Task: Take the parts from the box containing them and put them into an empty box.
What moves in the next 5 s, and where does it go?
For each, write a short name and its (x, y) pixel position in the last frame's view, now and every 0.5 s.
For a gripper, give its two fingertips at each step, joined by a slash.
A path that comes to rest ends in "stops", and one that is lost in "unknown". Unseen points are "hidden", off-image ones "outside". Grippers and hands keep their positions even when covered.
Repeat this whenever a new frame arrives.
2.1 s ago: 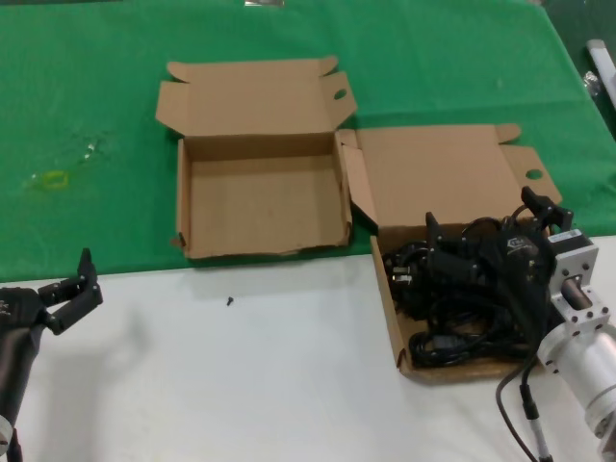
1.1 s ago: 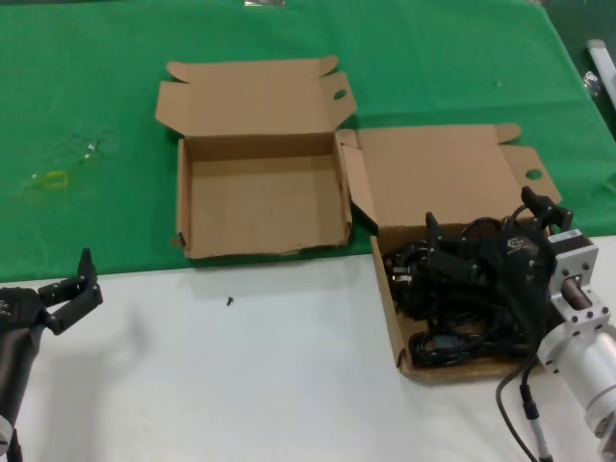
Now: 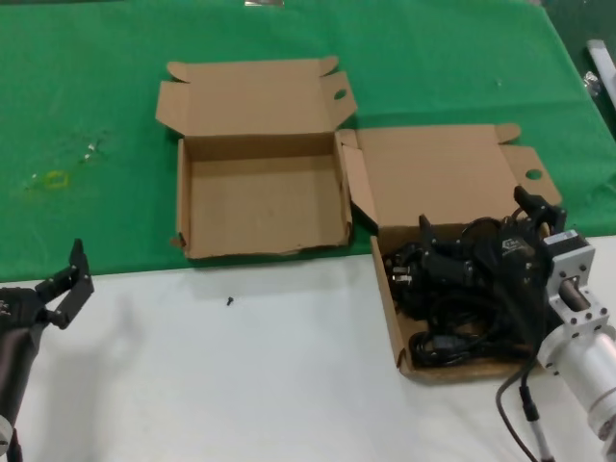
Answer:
black power cord with plug: (462, 259) (462, 259) (462, 259) (462, 259) (462, 259) (462, 259) (461, 258) (461, 253) (463, 229) (466, 205) (364, 181)
robot's left gripper: outside/(79, 246) (10, 244)/(62, 241) (26, 240)/(48, 239) (34, 239)/(41, 239) stops
robot's right gripper: (428, 222)/(519, 194) (422, 233)/(502, 177) (437, 244)/(480, 150) (478, 303)/(474, 198) (502, 309)/(481, 213) (488, 295)/(468, 207) (479, 283)/(464, 212) (467, 267)/(459, 230) (467, 256)/(464, 241) (470, 214)/(469, 203) (376, 177)/(375, 166)

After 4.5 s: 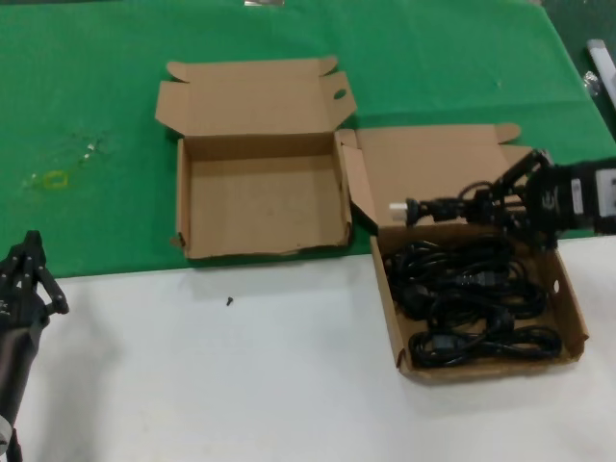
black power cord with plug: (466, 205) (364, 181) (280, 163) (266, 170) (260, 177) (264, 185) (268, 192) stops
robot's left gripper: (34, 239)/(41, 239) (34, 239)/(41, 239) (34, 239)/(41, 239) (34, 239)/(41, 239) (34, 239)/(41, 239) (34, 239)/(41, 239) (34, 239)/(41, 239) (34, 239)/(41, 239) (31, 239)/(43, 239) (17, 242)/(56, 240) outside/(72, 244)
robot's right gripper: (470, 214)/(469, 203) (376, 177)/(375, 166) (279, 170)/(278, 159) (250, 178)/(248, 168) (254, 185)/(252, 176) (259, 191)/(255, 176) (269, 194)/(263, 162) (306, 199)/(299, 127) (309, 207)/(310, 119) (306, 211)/(333, 121) (321, 210)/(372, 131)

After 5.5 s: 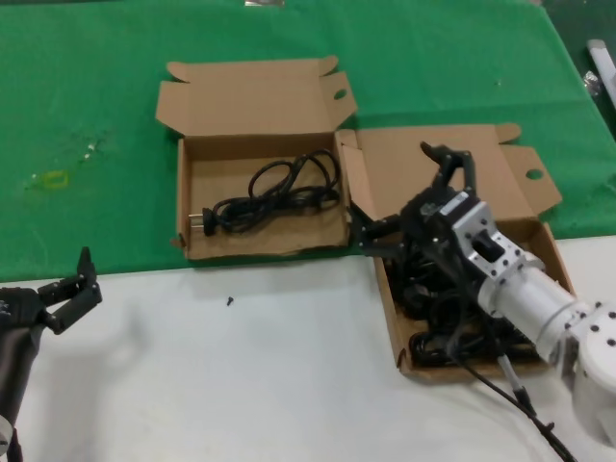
robot's right gripper: (353, 210)/(425, 149) (403, 214)/(489, 177) (434, 219)/(525, 195) stops

